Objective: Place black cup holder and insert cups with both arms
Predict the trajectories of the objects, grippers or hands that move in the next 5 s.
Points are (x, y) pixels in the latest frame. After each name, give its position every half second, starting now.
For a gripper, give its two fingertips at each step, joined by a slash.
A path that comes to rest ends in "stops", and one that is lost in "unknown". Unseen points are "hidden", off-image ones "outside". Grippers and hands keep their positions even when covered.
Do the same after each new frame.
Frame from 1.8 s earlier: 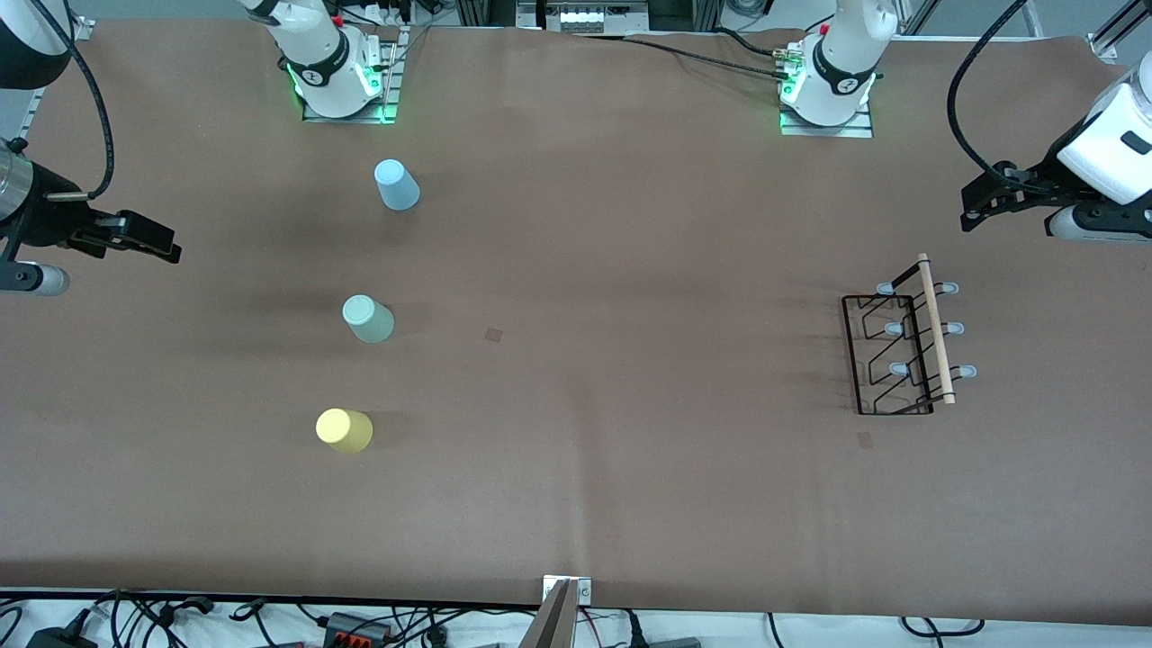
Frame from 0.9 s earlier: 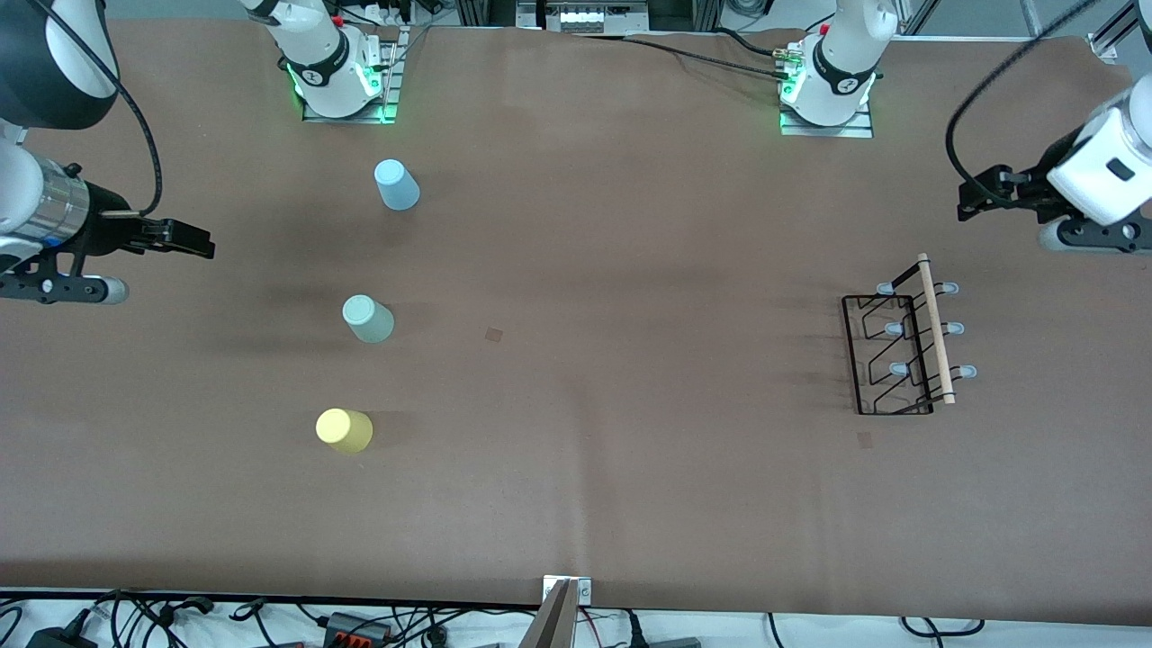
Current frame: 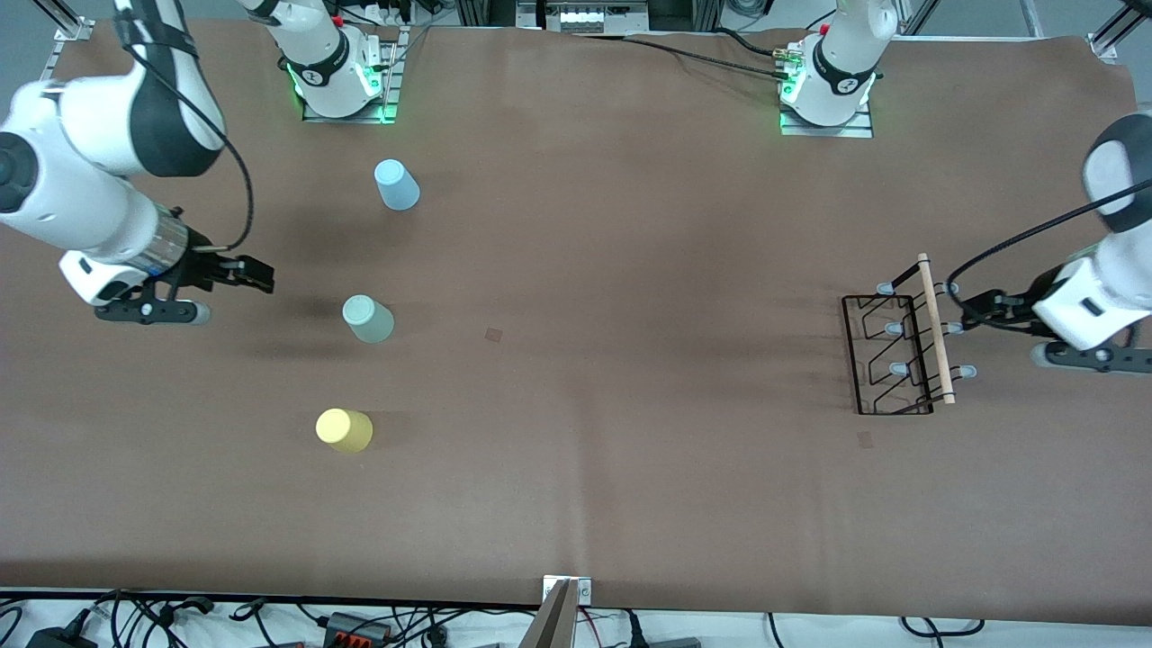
black wire cup holder with wooden handle: (904, 344) (904, 344) (904, 344) (905, 349) (857, 342) (739, 309) (657, 288) (612, 282) (605, 290) stops
pale green cup: (369, 319) (369, 319) (369, 319) (369, 319) (369, 319) (369, 319) (368, 319) (362, 319) (338, 315) (313, 306) (353, 285)
robot's left gripper: (966, 323)/(1030, 329) (917, 331)/(968, 336) (924, 333)/(943, 335) (929, 337)/(939, 338) (880, 327)/(891, 329) (746, 292)/(756, 293) (628, 263)/(638, 264) (609, 269)/(618, 270) (598, 274)/(607, 275) (589, 279)/(613, 280) (627, 291)/(686, 293)
robot's right gripper: (212, 287)/(268, 288) (298, 325)/(349, 324) (323, 326)/(370, 325) (330, 320)/(376, 318) (338, 317)/(384, 315) (343, 318)/(381, 316) (346, 319)/(379, 317) (342, 319)/(375, 317) (309, 311)/(346, 310) (284, 303)/(324, 302) (288, 284)/(329, 285)

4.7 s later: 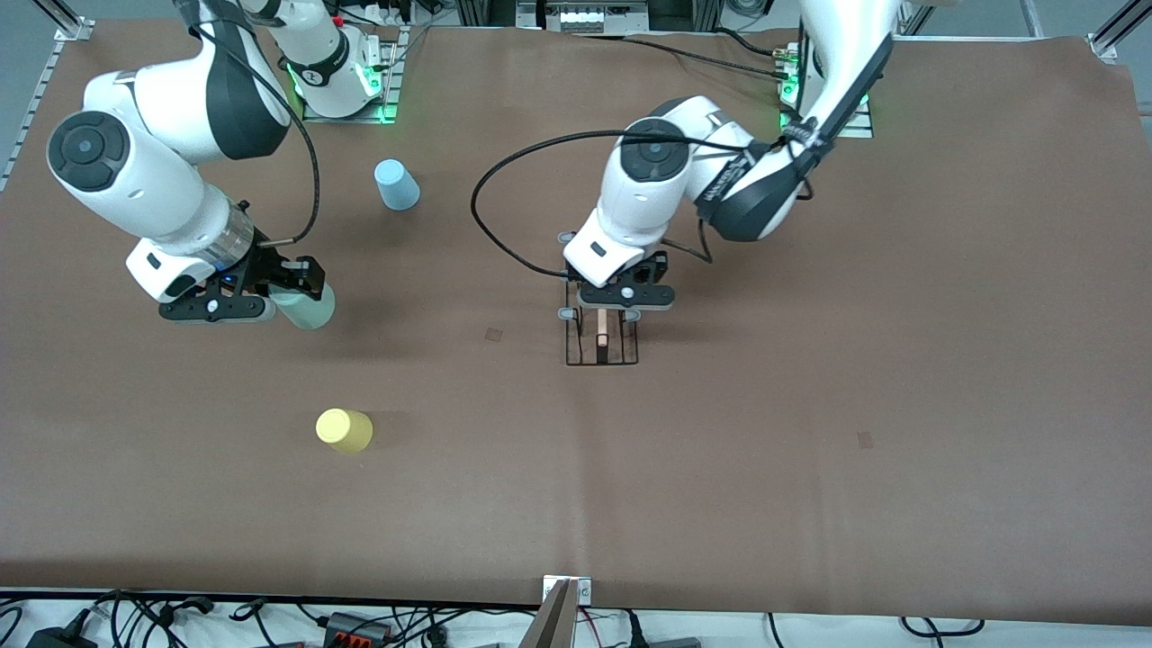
pale green cup: (304, 301) (397, 270) (490, 240) (547, 229) (563, 231) (566, 241) stops
robot's left gripper: (587, 285)/(629, 286) (704, 297)/(768, 301) (881, 317)/(954, 328) (968, 282)/(1048, 293) (1009, 253)/(1089, 261) (995, 232)/(1072, 242) (992, 221)/(1069, 232) (990, 220)/(1066, 232) stops
robot's right gripper: (274, 296)/(315, 295) (343, 268)/(383, 271) (460, 227)/(498, 236) (535, 216)/(570, 227) (546, 218)/(580, 228) (541, 221)/(589, 235) (484, 239)/(538, 252) (313, 311)/(369, 317) (290, 377)/(344, 369) (292, 430)/(345, 420) (308, 437)/(359, 427)

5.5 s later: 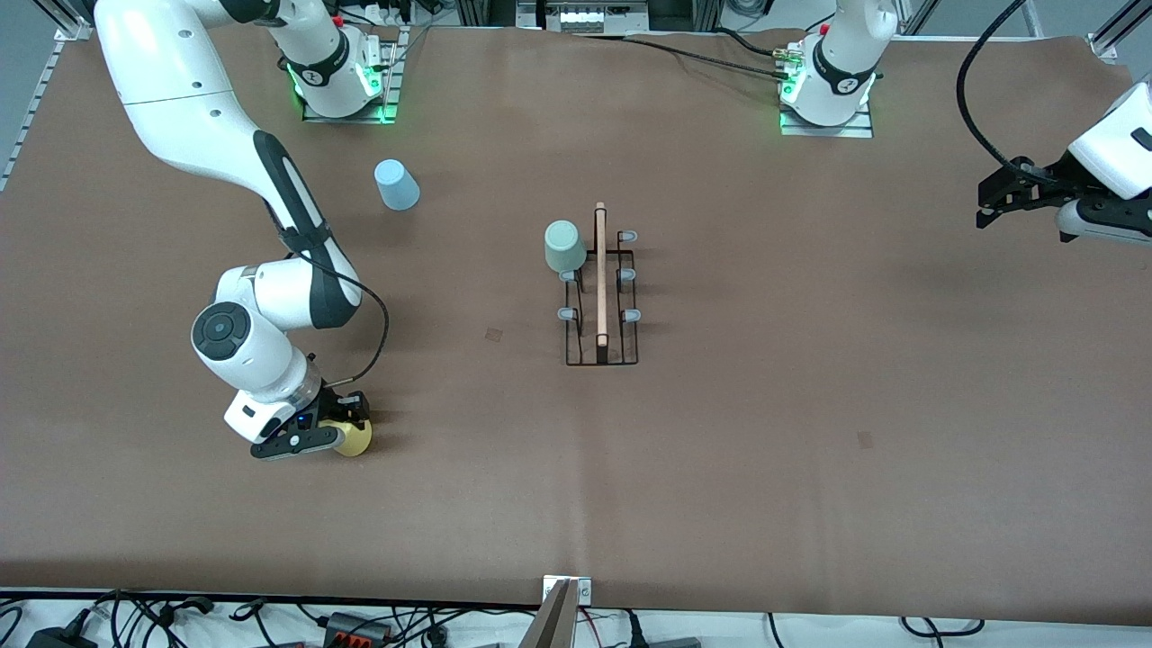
yellow cup: (344, 432) (360, 402) (426, 366) (509, 328) (556, 309) (563, 317) stops
robot's right gripper: (323, 434)/(359, 426) (331, 414)/(369, 407) (439, 327)/(480, 329) (515, 301)/(554, 306) (533, 303)/(570, 308) (549, 301)/(587, 306) (536, 308)/(588, 314) (403, 325)/(459, 342) (178, 322)/(238, 341) (38, 252)/(107, 267) (55, 241)/(124, 252)

